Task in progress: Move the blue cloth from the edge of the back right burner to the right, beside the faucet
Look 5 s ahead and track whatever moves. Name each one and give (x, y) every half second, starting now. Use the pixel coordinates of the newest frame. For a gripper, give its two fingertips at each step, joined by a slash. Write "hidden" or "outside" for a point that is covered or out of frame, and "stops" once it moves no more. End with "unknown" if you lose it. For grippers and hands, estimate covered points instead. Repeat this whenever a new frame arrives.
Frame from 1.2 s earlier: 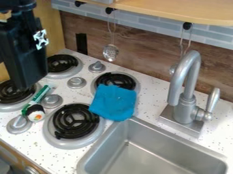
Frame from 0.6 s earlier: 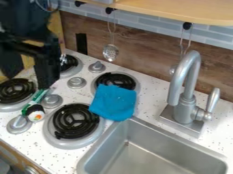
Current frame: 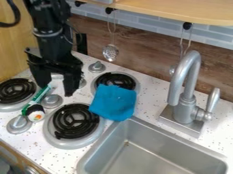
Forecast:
blue cloth: (114, 102) (114, 102) (114, 102) (114, 102) (114, 102) (114, 102) (116, 104) (121, 106) (129, 108) (138, 106) (144, 105)
black robot gripper: (68, 96)/(43, 88) (87, 95)/(64, 89) (92, 93)/(71, 87) (99, 95)/(80, 89) (101, 98)/(82, 93) (101, 102)/(82, 97) (105, 107)/(87, 101) (115, 110)/(97, 104) (124, 110)/(106, 103) (134, 107)/(117, 100) (143, 107)/(126, 99)

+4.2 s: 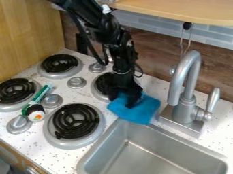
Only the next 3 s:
blue cloth: (134, 107) (140, 106) (146, 105) (146, 104) (144, 104) stops
black robot gripper: (129, 108)/(111, 101) (138, 107)/(120, 99) (147, 106)/(129, 98) (151, 102)/(132, 94) (150, 95)/(130, 87) (149, 90)/(128, 83) (148, 87)/(127, 80)

